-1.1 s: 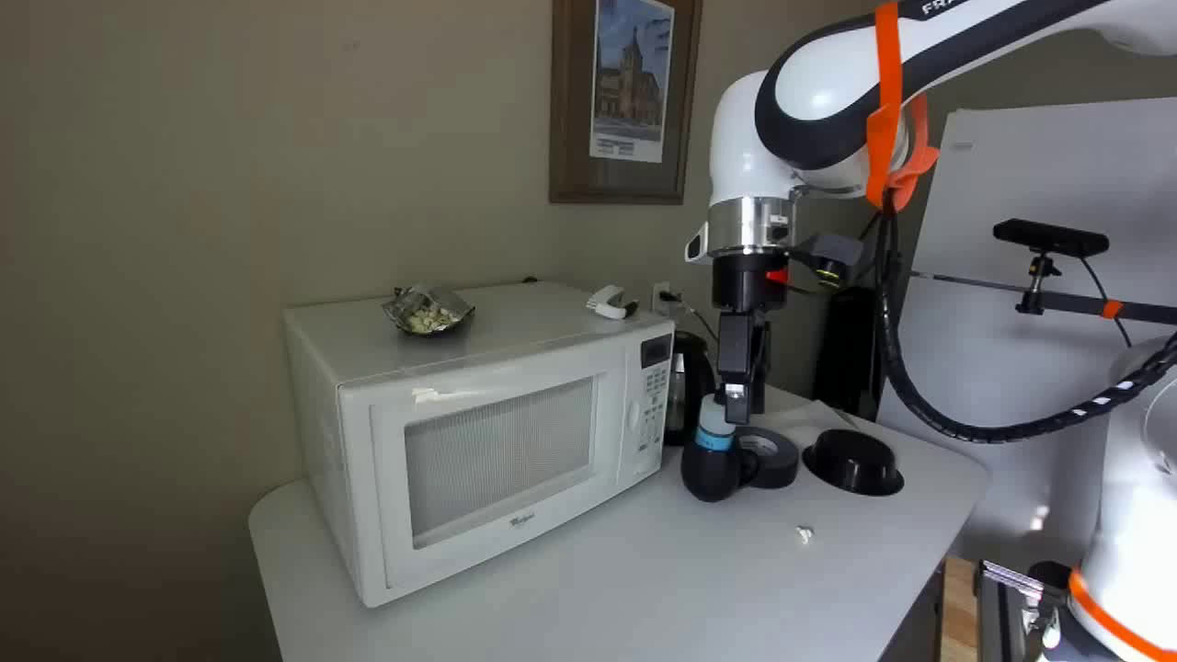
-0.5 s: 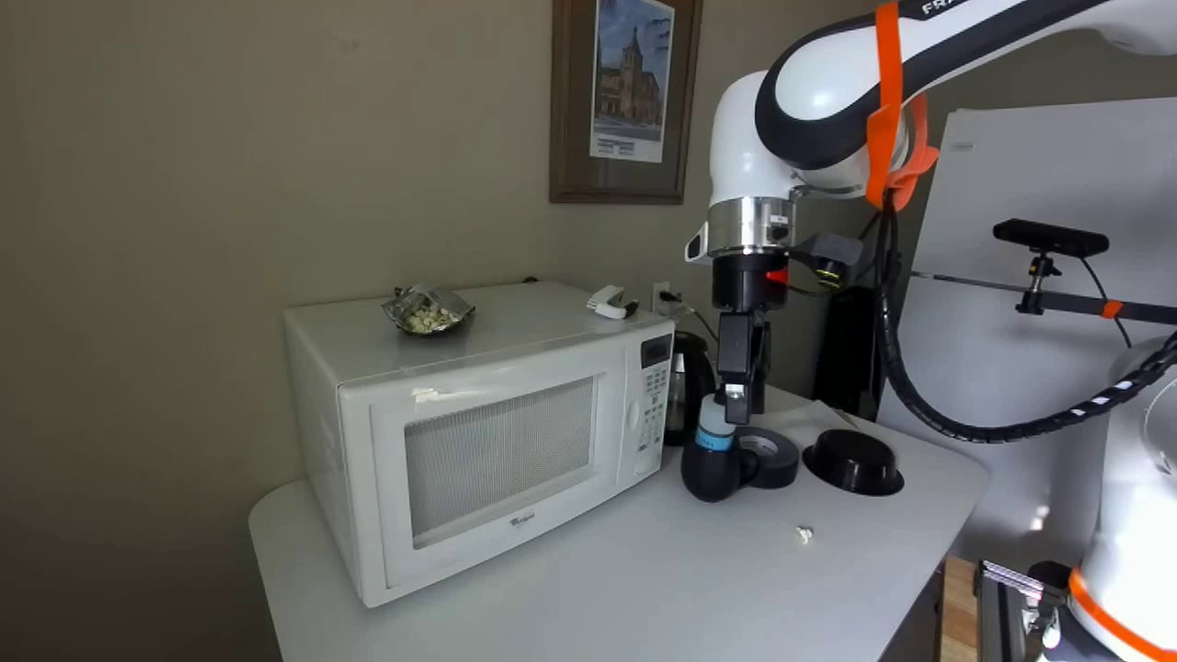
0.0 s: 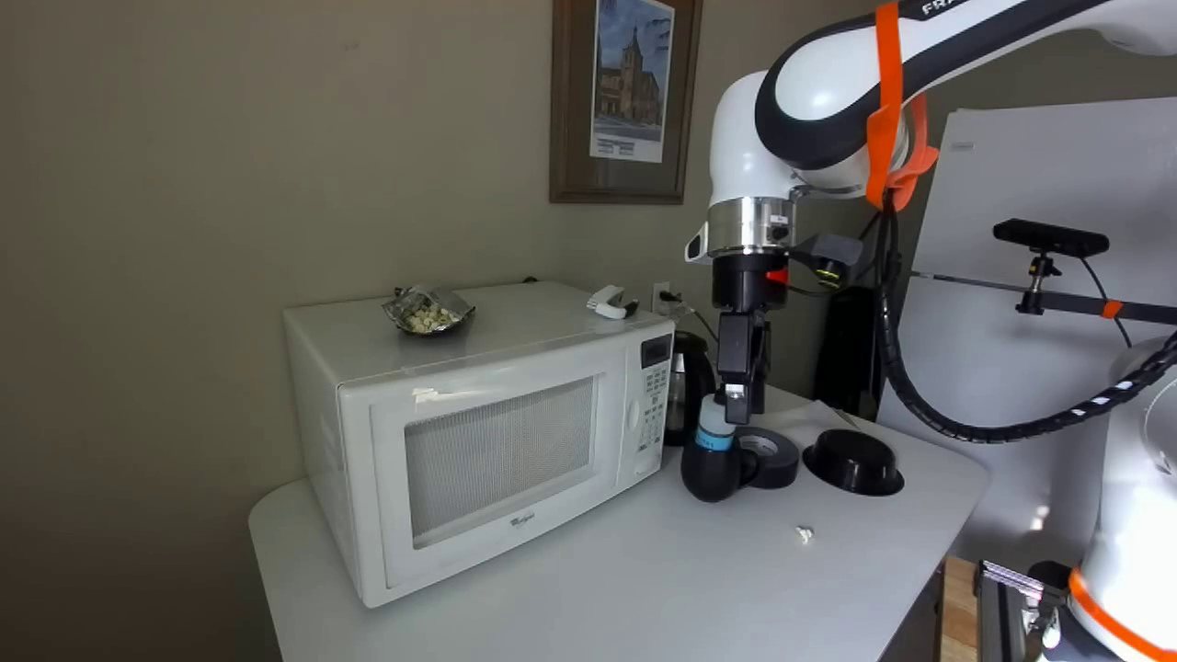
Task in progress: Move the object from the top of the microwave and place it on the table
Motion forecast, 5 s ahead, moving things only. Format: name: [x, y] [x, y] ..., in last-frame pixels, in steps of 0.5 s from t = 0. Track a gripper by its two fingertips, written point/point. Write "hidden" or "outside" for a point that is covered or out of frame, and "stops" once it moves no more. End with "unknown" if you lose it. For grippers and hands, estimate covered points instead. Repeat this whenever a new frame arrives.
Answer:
black popcorn bag: [429, 311] [429, 311] [429, 311] [429, 311] [429, 311] [429, 311] [429, 311] [428, 310] [417, 306] [406, 301] [452, 291]
gripper: [754, 414]/[739, 425] [754, 414]/[739, 425] [746, 410]/[730, 420] [645, 348]/[613, 346] [540, 299]/[500, 307] [505, 250]/[470, 277] [476, 264]/[438, 296] [459, 279]/[421, 310] [436, 298]/[414, 316] [416, 302]/[416, 303] [450, 269]/[450, 269]

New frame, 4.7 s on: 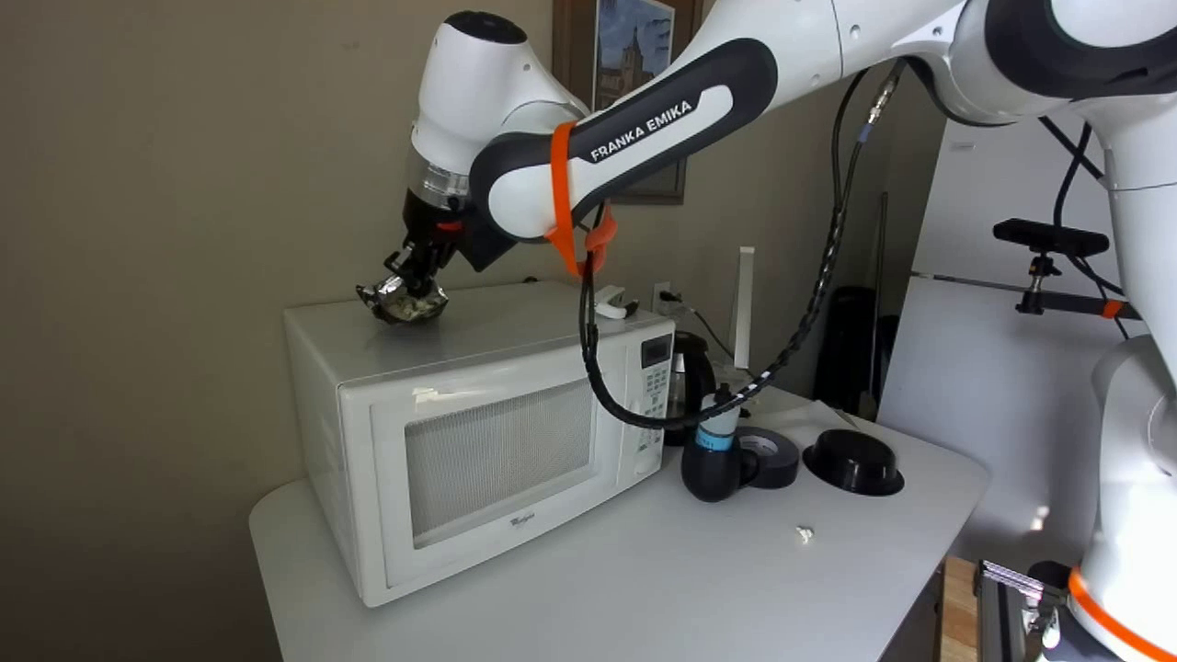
black popcorn bag: [403, 300] [477, 286] [617, 319] [693, 384] [722, 468] [752, 553] [721, 583] [669, 636] [617, 657] hidden hidden
gripper: [417, 291]/[416, 291] [490, 263]/[489, 263] [628, 266]/[628, 266] [737, 370]/[737, 370] [759, 474]/[759, 474] [763, 516]/[762, 516] [733, 534]/[733, 535] [690, 645]/[689, 646] outside outside outside

